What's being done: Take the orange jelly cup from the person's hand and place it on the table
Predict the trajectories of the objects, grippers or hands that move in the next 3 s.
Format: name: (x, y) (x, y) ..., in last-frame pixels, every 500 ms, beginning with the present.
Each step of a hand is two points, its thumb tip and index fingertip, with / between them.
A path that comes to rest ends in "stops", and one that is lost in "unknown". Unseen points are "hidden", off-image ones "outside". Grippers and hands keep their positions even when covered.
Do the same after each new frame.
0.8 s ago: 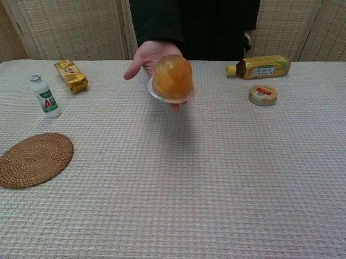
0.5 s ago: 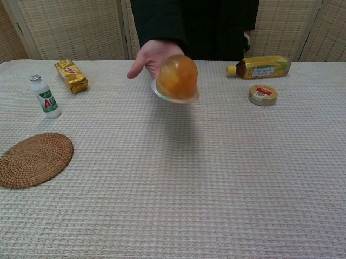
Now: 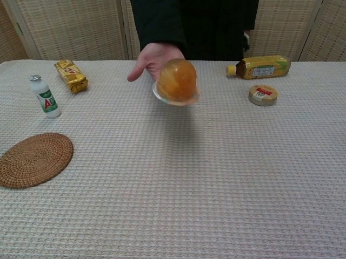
orange jelly cup: (176, 83) (179, 85) (179, 84) (186, 77) (229, 56) (255, 93) (246, 116)
human hand: (129, 80)/(168, 101) (132, 83)/(171, 104) (131, 85)/(171, 103) (129, 86)/(171, 103) (125, 84)/(168, 106) (123, 84)/(165, 106) (120, 81)/(162, 103)
five-fingered robot hand: outside (251, 106)/(211, 41) (210, 96)/(183, 57) (185, 81)/(168, 64) (228, 58)/(211, 42) (253, 95)/(238, 81) (265, 102)/(247, 75)

